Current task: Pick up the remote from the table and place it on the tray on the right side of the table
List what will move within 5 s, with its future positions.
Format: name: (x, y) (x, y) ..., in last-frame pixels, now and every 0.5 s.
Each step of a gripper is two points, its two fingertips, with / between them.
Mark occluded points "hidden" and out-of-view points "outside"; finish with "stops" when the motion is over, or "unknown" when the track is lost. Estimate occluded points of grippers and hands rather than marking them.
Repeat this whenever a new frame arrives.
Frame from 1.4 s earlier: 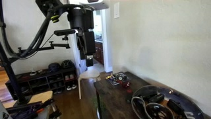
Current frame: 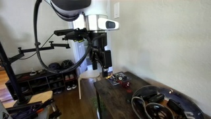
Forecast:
black two-finger gripper: (95, 70)/(105, 77) (101, 72)/(112, 79) (103, 74)/(115, 81) (106, 76)/(119, 83) (111, 80)/(126, 86) (114, 84)/(131, 89) (116, 87)/(133, 91) (118, 89)/(134, 94) (119, 90)/(134, 95) (120, 91)/(134, 95) (120, 92)/(132, 95)

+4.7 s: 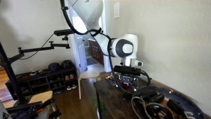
small black remote with red button: (127, 95) (125, 94) (123, 93) (122, 87) (129, 79) (143, 81) (152, 87) (156, 91) (156, 94) (156, 96) (155, 98)
black two-finger gripper: (120, 91)/(134, 96) (120, 92)/(131, 95) (120, 92)/(127, 94) (119, 86)/(126, 88) (125, 77)/(133, 78) (139, 79)/(148, 80) (148, 84)/(158, 86) (151, 89)/(162, 91) (147, 88)/(161, 91) (138, 80)/(153, 83) (129, 72)/(146, 75)

